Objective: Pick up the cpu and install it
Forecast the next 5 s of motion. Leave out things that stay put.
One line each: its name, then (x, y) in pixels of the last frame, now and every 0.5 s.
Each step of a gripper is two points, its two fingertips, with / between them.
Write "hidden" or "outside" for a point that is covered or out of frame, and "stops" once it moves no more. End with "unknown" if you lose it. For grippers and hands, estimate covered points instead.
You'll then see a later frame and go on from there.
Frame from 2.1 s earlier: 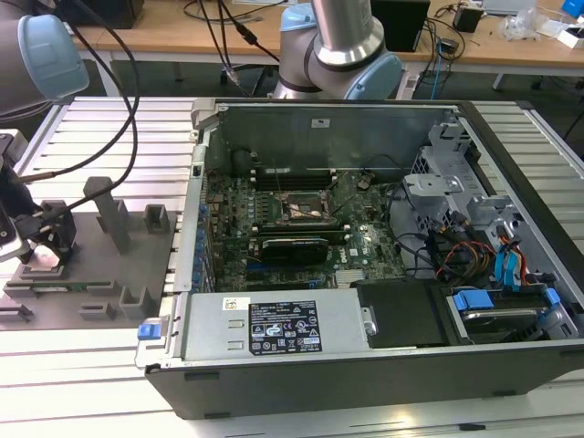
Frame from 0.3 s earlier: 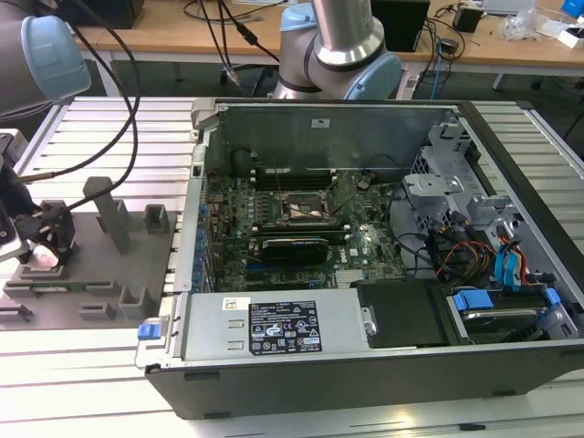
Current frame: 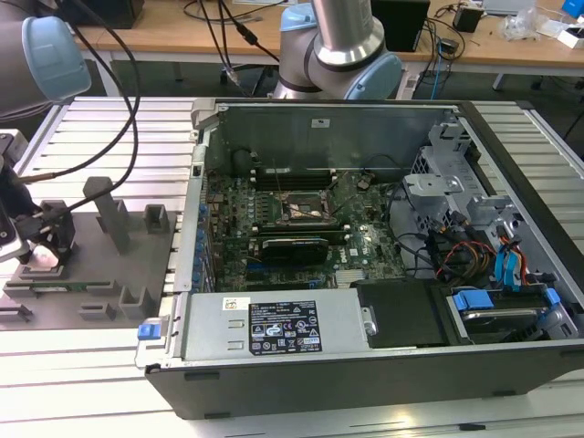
square silver CPU: (45, 258) (45, 258) (45, 258) (45, 258) (43, 256) (41, 255) (40, 254) (36, 248) (32, 243) (27, 238) (23, 233)
gripper: (66, 259)/(31, 260) (67, 259)/(32, 260) (66, 259)/(31, 260) (66, 259)/(31, 260) (65, 259)/(31, 260) (61, 256)/(30, 257) (61, 255)/(29, 256) (58, 251)/(26, 252) (54, 245)/(22, 246) (51, 240)/(17, 241) (45, 231)/(11, 232)

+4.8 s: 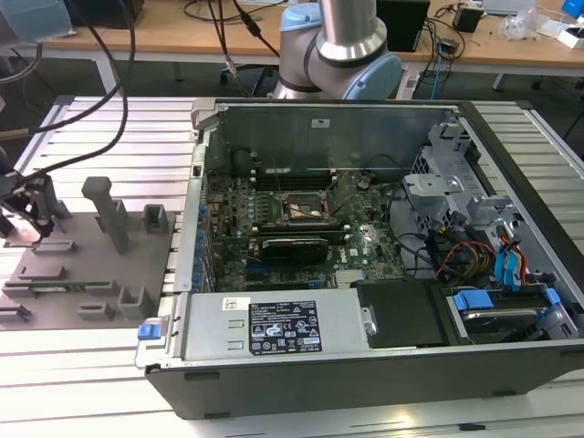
square silver CPU: (25, 235) (20, 228) (15, 221) (11, 214) (7, 210) (4, 205) (1, 199) (0, 193) (0, 188) hidden hidden
gripper: (47, 233)/(13, 234) (43, 227)/(8, 228) (39, 221)/(4, 222) (35, 214)/outside (32, 210)/outside (29, 206)/outside (25, 200)/outside (21, 193)/outside (16, 187)/outside (14, 183)/outside (9, 177)/outside

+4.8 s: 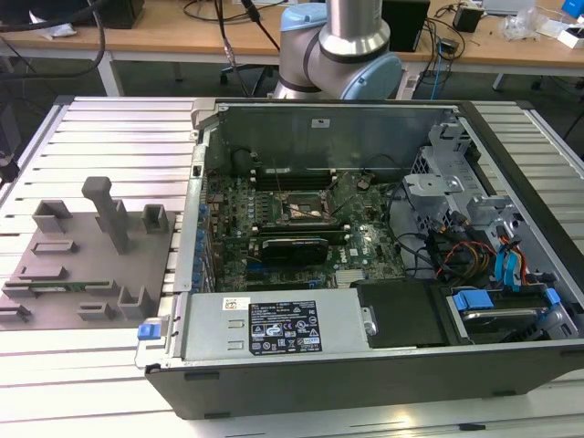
gripper: (11, 179)/outside (5, 171)/outside outside outside outside outside outside outside outside outside outside

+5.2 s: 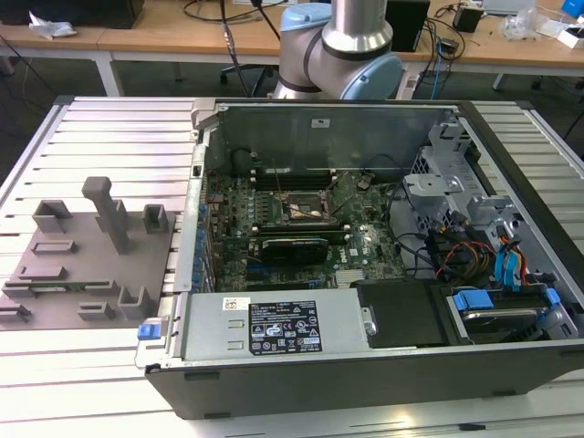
square silver CPU: hidden hidden hidden (6, 115) (25, 115) (43, 115) (61, 115) (79, 115) (96, 115) (112, 115) (129, 115)
gripper: outside outside (12, 119)/outside (34, 119)/outside (56, 119)/(11, 119) (76, 119)/(32, 119) (94, 119)/(50, 119) (108, 119)/(64, 119) (126, 119)/(82, 120) (141, 119)/(98, 120) (157, 119)/(114, 120)

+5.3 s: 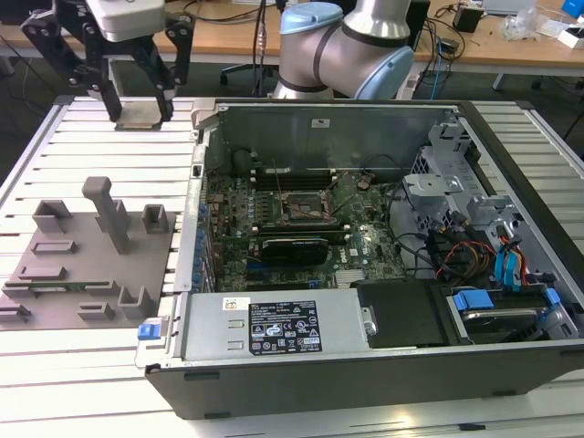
square silver CPU: (140, 115) (158, 115) (175, 115) (192, 115) (209, 115) (227, 115) (240, 116) (249, 120) (255, 127) (262, 134) (268, 141)
gripper: (167, 120)/(124, 120) (183, 120)/(141, 120) (199, 120)/(157, 120) (215, 120)/(173, 120) (232, 120)/(190, 120) (248, 120)/(207, 120) (264, 120)/(222, 121) (265, 120)/(224, 121) (273, 125)/(232, 126) (281, 133)/(242, 134) (288, 143)/(249, 143)

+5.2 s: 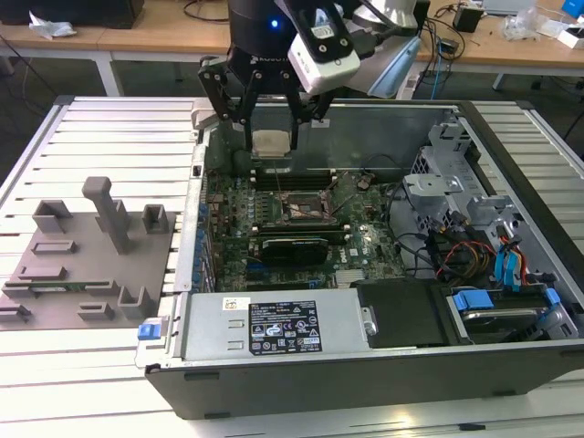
square silver CPU: (271, 144) (278, 146) (285, 149) (292, 151) (299, 153) (302, 156) (302, 163) (302, 167) (302, 171) stops
gripper: (290, 147)/(252, 148) (295, 151)/(258, 151) (300, 151)/(264, 151) (310, 154)/(275, 154) (317, 157)/(283, 157) (318, 160)/(285, 160) (317, 165)/(285, 166) (316, 171)/(285, 172) (317, 174)/(286, 175) stops

